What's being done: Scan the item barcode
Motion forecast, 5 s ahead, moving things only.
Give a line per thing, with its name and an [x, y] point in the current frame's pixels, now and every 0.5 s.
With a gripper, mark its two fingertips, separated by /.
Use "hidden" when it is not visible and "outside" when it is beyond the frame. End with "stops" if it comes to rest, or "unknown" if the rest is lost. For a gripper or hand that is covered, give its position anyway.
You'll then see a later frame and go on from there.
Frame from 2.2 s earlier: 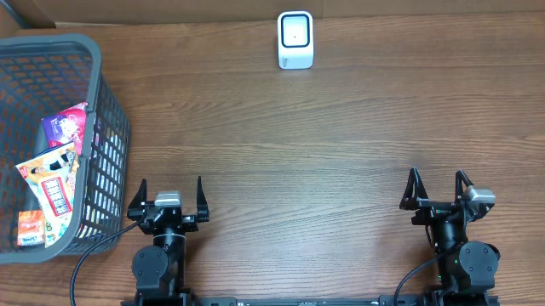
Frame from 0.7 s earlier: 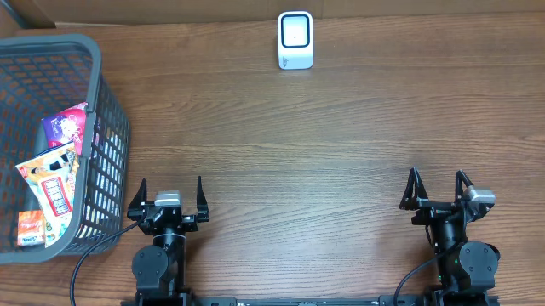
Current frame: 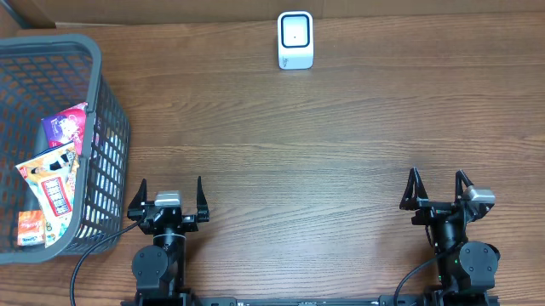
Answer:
robot's left gripper: [149, 181]/[196, 179] [159, 176]/[206, 179] [149, 173]/[202, 181] [129, 148]/[189, 154] [1, 94]/[77, 73] outside/[13, 127] [23, 177]/[61, 147] [53, 198]/[89, 173] [68, 186]/[68, 186] [27, 144]/[38, 137] [43, 188]/[83, 165]

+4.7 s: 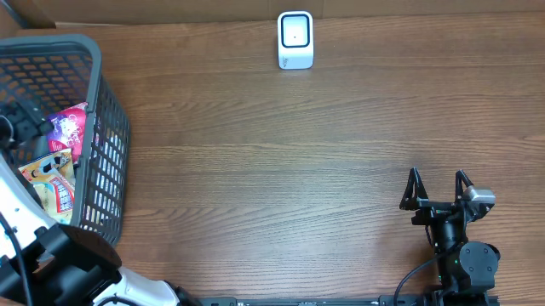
white and yellow wipes bag: [55, 194] [57, 195] [58, 180] [59, 165] [60, 150] [153, 124] [237, 136] [265, 167] stops
robot's left gripper: [7, 152]/[50, 125] [42, 194]/[84, 174] [42, 197]/[85, 182] [60, 189]/[60, 188] [55, 120]/[55, 120] [86, 52]/[86, 52] [273, 134]/[273, 134] [250, 124]/[286, 138] outside/[44, 64] [27, 137]/[63, 110] [73, 166]/[102, 139]

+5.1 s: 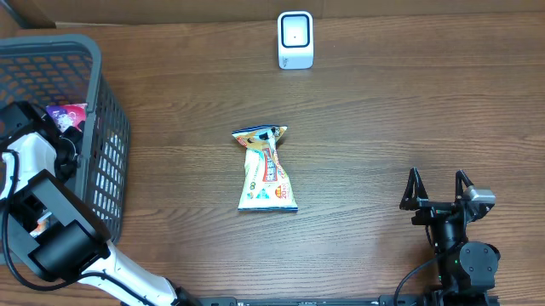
white and yellow wipes bag: [265, 168] [265, 168] [265, 168] [265, 168] [264, 171] [261, 184] [257, 184] stops
pink and purple packet: [68, 130] [66, 132] [65, 134] [62, 45] [294, 67] [303, 141] [296, 144] stops
white tube with gold cap: [107, 174] [107, 174] [107, 174] [107, 174] [107, 174] [107, 174] [107, 174] [110, 173] [114, 172] [112, 170] [105, 163]
robot's left gripper: [74, 169]/[100, 140] [77, 157]/[85, 146] [77, 154]/[78, 152] [65, 52]/[67, 51] [287, 117]/[289, 118] [273, 127]/[312, 141] outside [22, 168]/[54, 135] [84, 152]/[121, 138] [91, 153]/[127, 141] [111, 153]/[112, 152]

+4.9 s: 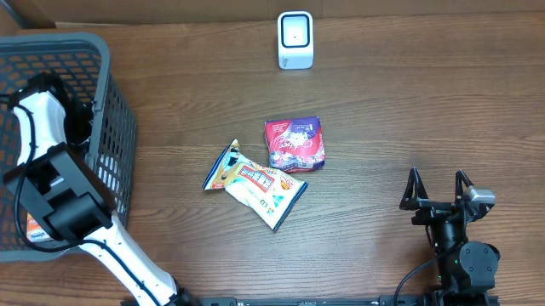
white tube with gold cap: [108, 166] [92, 153] [53, 96] [189, 61] [285, 119] [313, 160] stops
robot's left gripper: [113, 153]/[116, 153] [83, 143]/[84, 143] [36, 81]/[36, 81] [192, 60]/[192, 60] [289, 104]/[289, 104] [317, 145]/[336, 149] [283, 56]/[329, 63] [71, 33]/[131, 15] [34, 97]/[82, 71] [26, 119]/[70, 96] outside/[20, 42]

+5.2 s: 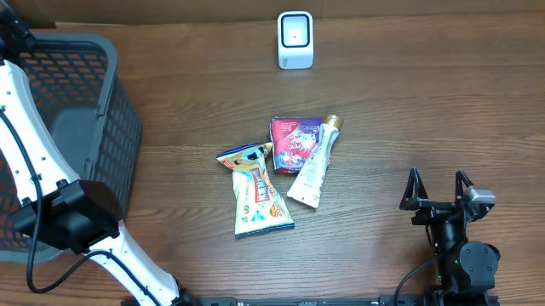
robot's left gripper: outside/[4, 36] outside outside outside/[21, 144] [17, 232]/[47, 190] [9, 242]/[32, 199] [27, 244]/[50, 206] [37, 233]/[48, 216] [40, 227]/[40, 227] [13, 175]/[22, 164] [45, 237]/[68, 201]

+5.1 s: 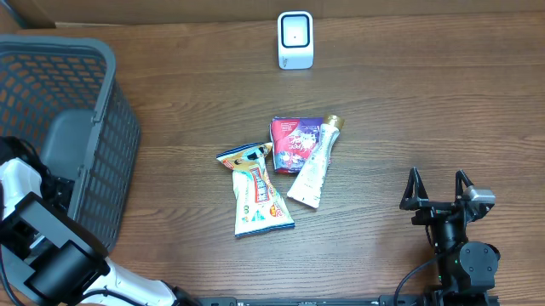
small orange tissue pack: hidden hidden hidden hidden [25, 134] [152, 61] [307, 133] [370, 192] [363, 160] [358, 165] [358, 165]
robot's left gripper: [41, 240]/[64, 204] [32, 245]/[47, 207] [38, 236]/[44, 218] [41, 230]/[41, 229] outside [176, 61]/[177, 61] [310, 147]/[310, 147] [365, 189]/[365, 189] [357, 162]/[358, 164] [358, 152]/[383, 181] [383, 145]/[383, 146]
robot's right gripper: [413, 169]/[457, 171] [413, 169]/[457, 171] [413, 169]/[457, 171] [413, 169]/[457, 171] [413, 169]/[457, 171] [413, 169]/[457, 171] [413, 169]/[457, 171] [436, 164]/[485, 174] [426, 170]/[477, 174] [409, 198]/[458, 188] [417, 198]/[417, 198]

